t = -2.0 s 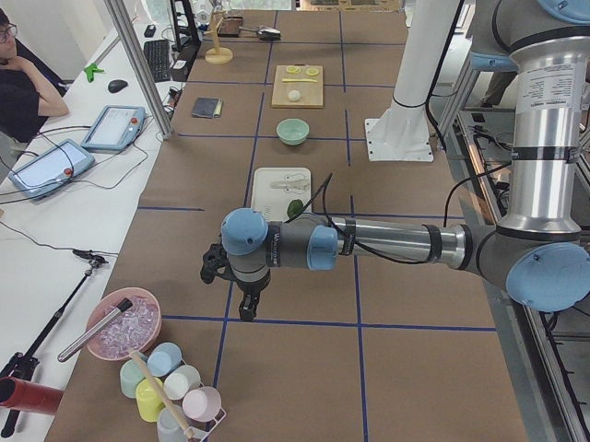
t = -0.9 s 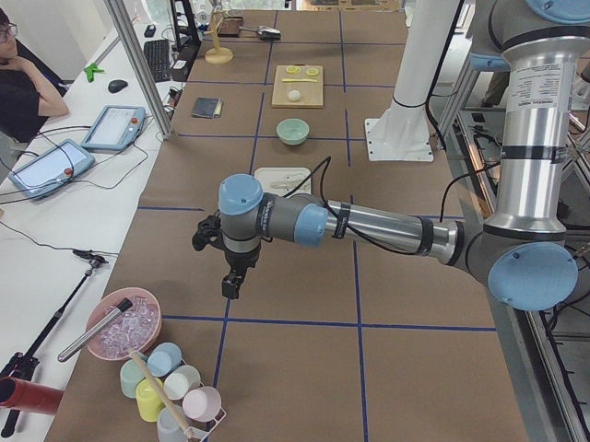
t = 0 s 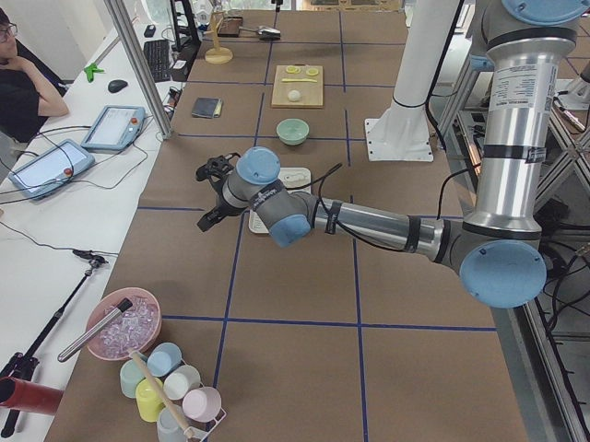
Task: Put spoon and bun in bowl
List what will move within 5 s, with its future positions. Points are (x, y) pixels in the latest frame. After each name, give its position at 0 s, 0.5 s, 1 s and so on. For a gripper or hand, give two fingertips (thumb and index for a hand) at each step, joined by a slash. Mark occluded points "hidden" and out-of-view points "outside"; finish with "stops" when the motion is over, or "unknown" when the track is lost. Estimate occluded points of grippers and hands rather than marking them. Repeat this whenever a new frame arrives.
white spoon: (289, 186) (289, 186) (289, 186) (289, 186) (289, 186) (289, 186) (287, 170) (284, 148) (282, 130) (284, 133) (286, 134)
robot's left gripper: (206, 226)/(231, 209) (234, 194)/(251, 175) (257, 190)/(266, 172) (275, 187)/(278, 172) (279, 188)/(281, 177) (280, 187)/(280, 181) (279, 183)/(279, 180) (275, 155)/(275, 152) (273, 132)/(272, 129) (278, 133)/(277, 131) (283, 141)/(282, 126)

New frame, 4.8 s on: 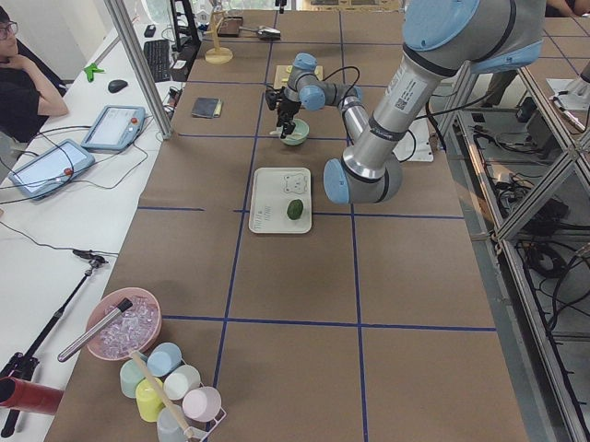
white bun: hidden hidden (294, 95) (294, 95) (294, 95) (294, 95) (294, 95) (293, 96) (290, 100) (291, 115) (294, 126)
robot's left gripper: (282, 138)/(279, 129) (270, 145)/(277, 131) (225, 187)/(245, 173) (216, 282)/(236, 257) (237, 321)/(255, 291) stops
robot's right gripper: (281, 16)/(277, 9) (280, 15)/(275, 8) (281, 21)/(276, 16) (282, 42)/(279, 36) (292, 78)/(289, 69) (294, 98)/(290, 87) (294, 98)/(292, 93) (293, 97)/(293, 96) (289, 101)/(289, 100) (289, 120)/(289, 119) (291, 125)/(291, 121)

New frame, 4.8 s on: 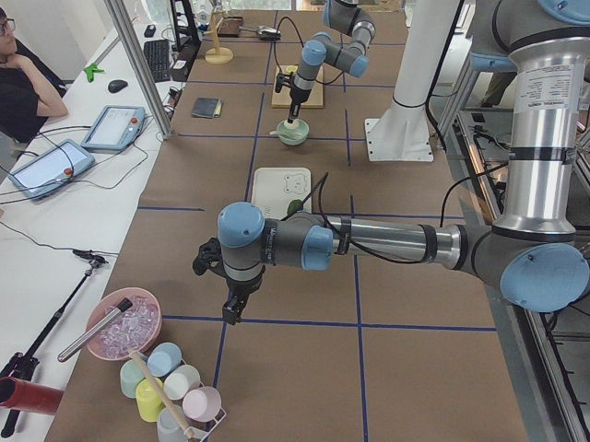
person's hand: (3, 60)/(0, 56) (3, 60)/(0, 56) (3, 60)/(0, 56) (3, 60)/(0, 56) (6, 59)/(2, 55) (15, 54)/(13, 48) (24, 51)/(23, 45) (32, 50)/(33, 42) (36, 48)/(38, 39) (38, 46)/(38, 36) (38, 44)/(37, 34)
robot's left gripper: (237, 319)/(255, 289) (238, 321)/(255, 291) (238, 321)/(256, 291) (245, 329)/(261, 298) (250, 331)/(264, 299) (256, 321)/(265, 288) (253, 316)/(264, 284) stops
robot's right gripper: (290, 124)/(291, 124) (290, 116)/(291, 108) (271, 76)/(269, 65) (267, 31)/(262, 21) (283, 13)/(280, 3) (299, 9)/(296, 0) stops

